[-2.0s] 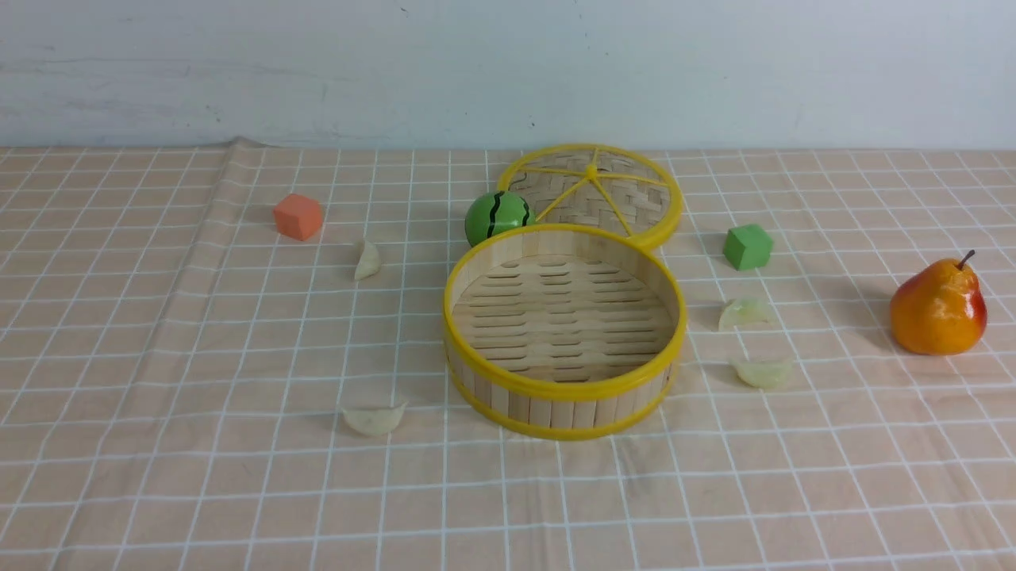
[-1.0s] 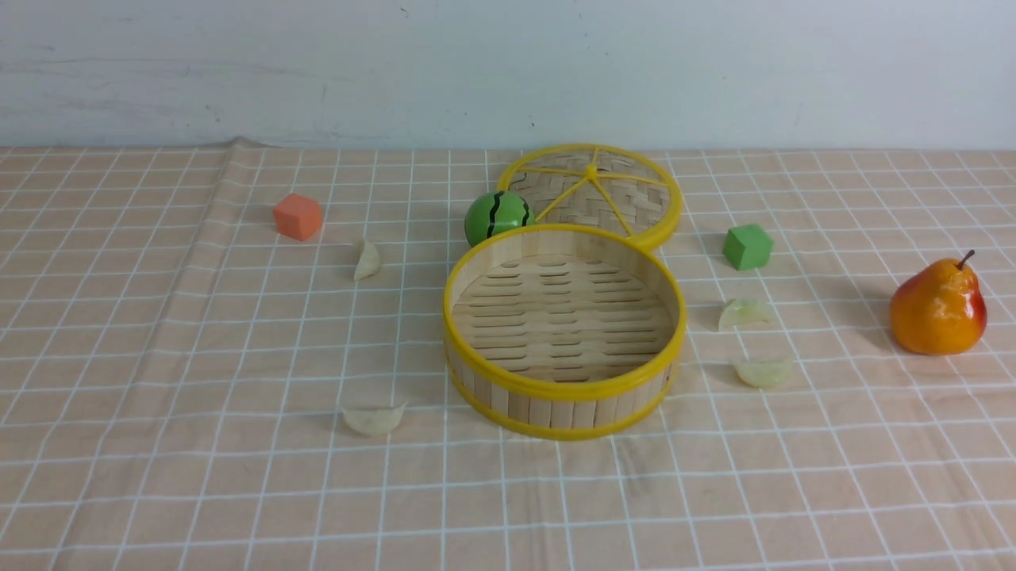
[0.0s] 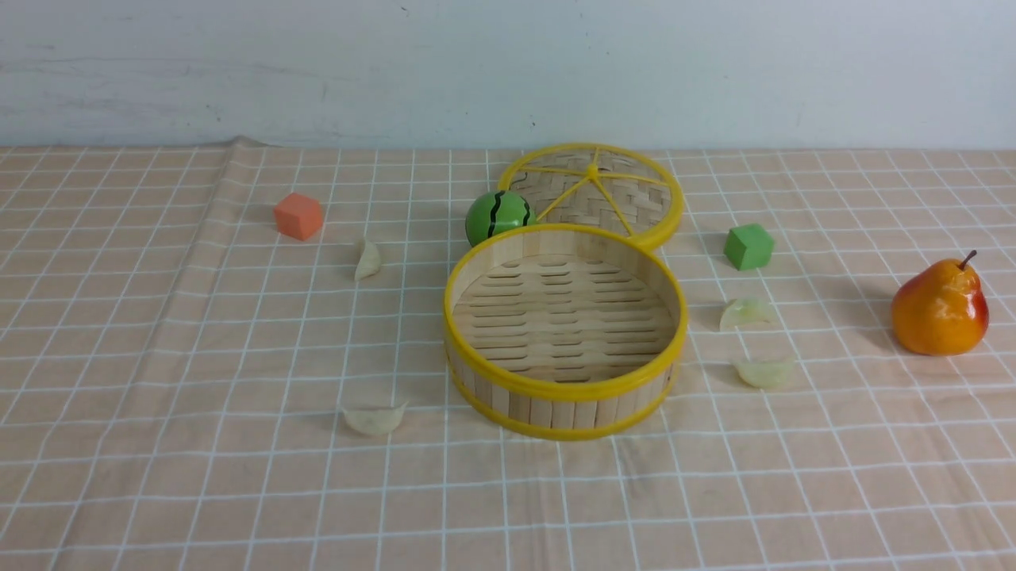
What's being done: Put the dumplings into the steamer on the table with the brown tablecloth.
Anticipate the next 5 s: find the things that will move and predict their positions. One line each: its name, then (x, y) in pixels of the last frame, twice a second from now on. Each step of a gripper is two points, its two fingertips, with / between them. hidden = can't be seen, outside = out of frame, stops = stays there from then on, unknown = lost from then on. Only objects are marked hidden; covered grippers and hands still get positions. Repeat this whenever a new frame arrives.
white dumpling: (368, 262) (368, 262) (368, 262) (368, 262) (410, 221) (457, 226) (511, 298) (511, 298) (511, 298) (511, 298) hidden
white dumpling: (375, 419) (375, 419) (375, 419) (375, 419) (375, 419) (375, 419) (375, 419) hidden hidden hidden (508, 293)
robot's left gripper: outside outside (313, 320)/(313, 320) (364, 237)/(401, 236) (356, 260)/(375, 258) (501, 243)/(523, 244) (486, 287)/(533, 293) (387, 168)/(425, 176) (343, 371)/(399, 391) (370, 421)/(393, 440) (497, 296)/(531, 297)
robot's right gripper: outside outside (987, 528)/(990, 527) (942, 533)/(945, 532) (940, 524)/(942, 522) (938, 523)/(941, 522) (922, 522)/(927, 520) (916, 525)/(923, 523) (909, 527)/(917, 525) stops

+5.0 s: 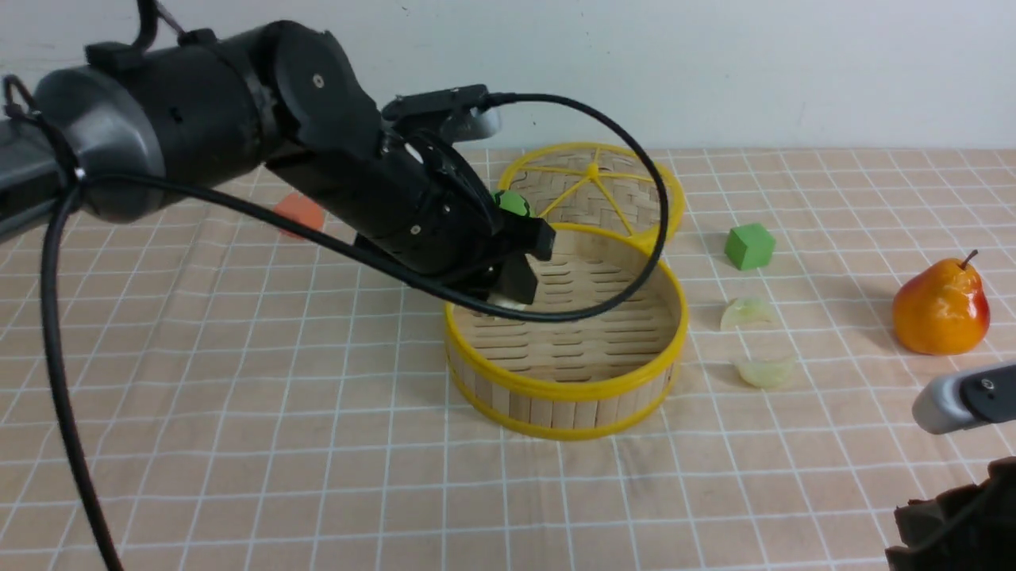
white dumpling: (508, 293) (521, 352) stops
pale green dumpling: (745, 312) (745, 312) (745, 312) (745, 312) (748, 308) (737, 275) (703, 259) (599, 300) stops
pale green dumpling: (765, 373) (765, 373) (765, 373) (765, 373) (765, 373) (765, 373) (765, 373) (765, 373) (765, 373) hidden (724, 332)
robot's left gripper: (497, 296)/(531, 297) (506, 340)/(547, 347) (470, 206)/(499, 215) (100, 478)/(100, 478) outside outside outside outside outside stops
robot's right gripper: (902, 526)/(915, 522) (899, 526)/(913, 522) (886, 405)/(915, 397) (759, 295)/(807, 298) (721, 292)/(770, 298) (741, 314)/(759, 315) (640, 216)/(659, 215) (558, 271)/(603, 263) (754, 351)/(802, 320) (729, 388)/(757, 361) (694, 325)/(709, 319)

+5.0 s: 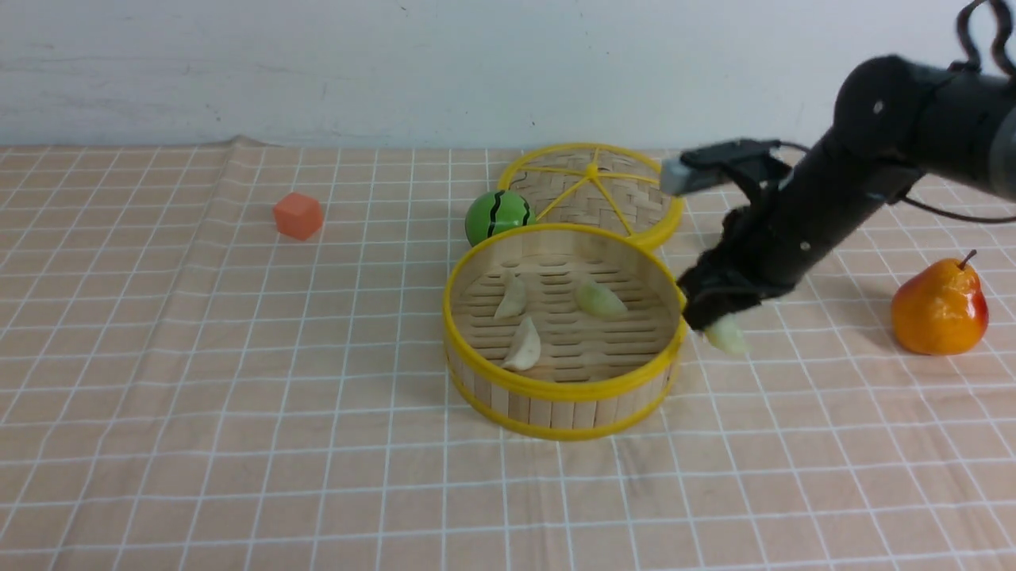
pale green dumpling: (724, 332) (611, 349) (566, 348) stops
robot's right gripper: (694, 325)/(709, 319) (562, 332)/(581, 329) (691, 117)/(724, 121) outside outside outside outside outside stops

